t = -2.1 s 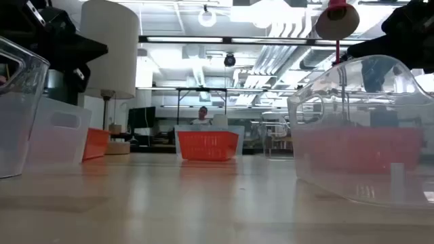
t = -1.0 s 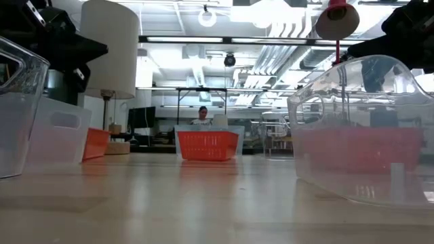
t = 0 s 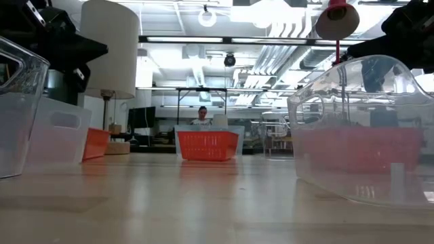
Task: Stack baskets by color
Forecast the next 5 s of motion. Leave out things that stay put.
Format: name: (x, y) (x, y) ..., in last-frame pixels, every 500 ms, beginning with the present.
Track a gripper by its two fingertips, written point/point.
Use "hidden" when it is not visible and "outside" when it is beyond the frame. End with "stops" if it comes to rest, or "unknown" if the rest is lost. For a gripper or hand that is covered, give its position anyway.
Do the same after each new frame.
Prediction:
red plastic basket: (357, 149) (357, 149) (357, 149) (357, 149) (357, 149) (357, 149) (357, 149) (357, 149) (357, 149) (356, 138) (328, 77)
clear plastic bin: (376, 134) (376, 134) (376, 134) (376, 134) (376, 134) (376, 134) (376, 134) (376, 134) (376, 134) (379, 133) (390, 129)
robot's right gripper: (349, 52)/(349, 52) (350, 52)/(350, 52) (350, 52)/(350, 52) (349, 52)/(349, 52) (346, 41)/(346, 41) outside outside (372, 80)/(388, 86) (365, 137)/(394, 143) (379, 141)/(383, 142) (335, 57)/(335, 57)

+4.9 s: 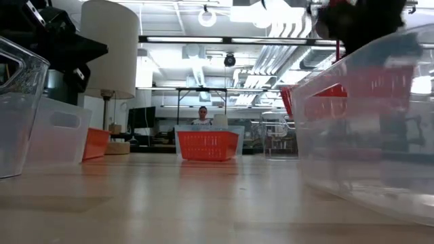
red plastic basket: (207, 146) (207, 146) (208, 146) (210, 146) (215, 146) (219, 146) stops
red plastic basket: (349, 94) (248, 7) (201, 77) (212, 118) (215, 124) (218, 128) (220, 140) stops
robot's left gripper: (105, 37)/(105, 37) (105, 37)/(105, 37) (105, 37)/(105, 37) (105, 37)/(105, 37) (105, 37)/(105, 37) (105, 37)/(105, 37) (105, 37)/(105, 37) (105, 37)/(105, 37) (107, 29)/(107, 29) outside outside
robot's right gripper: (350, 83)/(350, 83) (263, 18)/(263, 18) (232, 87)/(232, 87) (237, 110)/(237, 110) (237, 115)/(237, 115) (236, 117)/(237, 117) (227, 106)/(241, 113) (288, 86)/(299, 95) (279, 7)/(285, 34) outside/(274, 19) outside

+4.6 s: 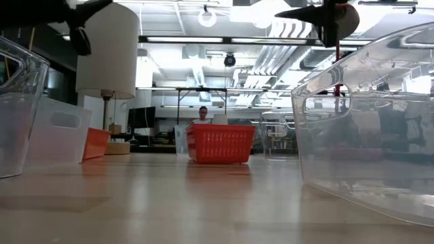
red plastic basket: (75, 144) (75, 144) (75, 144) (75, 144) (75, 144) (75, 144) (88, 143) (134, 118) (195, 77) (227, 73) (221, 97)
robot's left gripper: outside (133, 4)/outside (85, 59)/(103, 49) (51, 101)/(77, 102) (39, 117)/(65, 124) (39, 125)/(59, 132) (72, 131)/(74, 131) (114, 95)/(114, 95) (188, 59)/(188, 59) (204, 74)/(204, 74) (191, 94)/(191, 94)
robot's right gripper: outside/(273, 13) outside outside outside outside outside outside outside outside stops

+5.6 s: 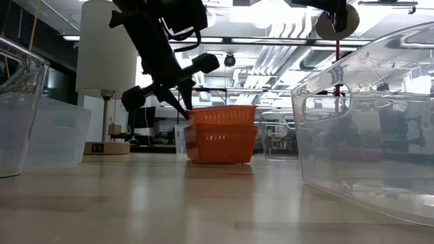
red plastic basket: (221, 146) (220, 146) (220, 146) (220, 146) (220, 146) (213, 146) (207, 146) stops
red plastic basket: (221, 142) (220, 142) (220, 142) (220, 142) (220, 142) (214, 142) (207, 142) stops
red plastic basket: (221, 123) (220, 135) (220, 138) (220, 138) (220, 138) (214, 138) (207, 138) stops
robot's left gripper: (190, 108)/(191, 107) (186, 109)/(195, 104) (183, 74)/(197, 67) outside outside outside outside outside (128, 29)/(127, 18) (83, 82)/(63, 72) (76, 118)/(54, 118)
robot's right gripper: outside outside/(291, 1) outside/(287, 18) (281, 110)/(282, 111) (265, 137)/(265, 137) (249, 140)/(249, 140) (242, 133)/(242, 133) (254, 107)/(254, 107) (282, 70)/(282, 70) (281, 75)/(281, 75) (281, 76)/(281, 76)

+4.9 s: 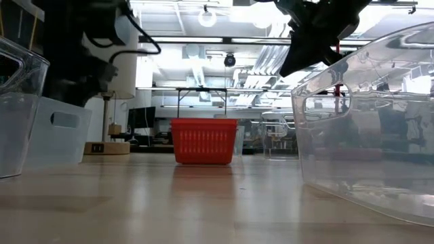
frosted white basket: (41, 131) (41, 131) (50, 131) (119, 108) (187, 84) (210, 89) (201, 100) (195, 107) (195, 119) (196, 129) (196, 133)
frosted white basket: (210, 140) (210, 140) (210, 140) (210, 140) (210, 140) (210, 140) (205, 140) (198, 140) (194, 140) stops
robot's left gripper: (70, 118)/(47, 117) (68, 138)/(43, 139) (64, 133)/(62, 133) (156, 25)/(156, 25) (215, 34)/(215, 34) (219, 73)/(219, 73) (209, 82)/(209, 82) (205, 88)/(205, 88) (204, 89)/(204, 90) (210, 71)/(211, 75) (227, 28)/(232, 19)
robot's right gripper: (281, 76)/(281, 76) (280, 74)/(280, 74) (279, 74)/(279, 74) (277, 72)/(277, 72) (269, 64)/(269, 64) stops

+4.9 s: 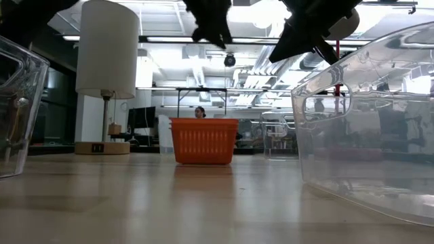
clear plastic bin: (391, 129) (391, 129) (391, 129) (391, 129) (391, 129) (391, 129) (391, 129) (340, 104) (277, 73) (214, 43) (203, 86)
robot's left gripper: (225, 41)/(230, 34) outside outside outside outside outside outside outside outside outside outside
robot's right gripper: (270, 61)/(270, 61) (270, 60)/(270, 60) (268, 59)/(268, 59) outside/(263, 17) (407, 34)/(379, 61) (400, 134)/(373, 134) (408, 157)/(378, 153) (388, 140)/(386, 140) (270, 35)/(270, 35) (224, 35)/(224, 35) (200, 75)/(200, 75)

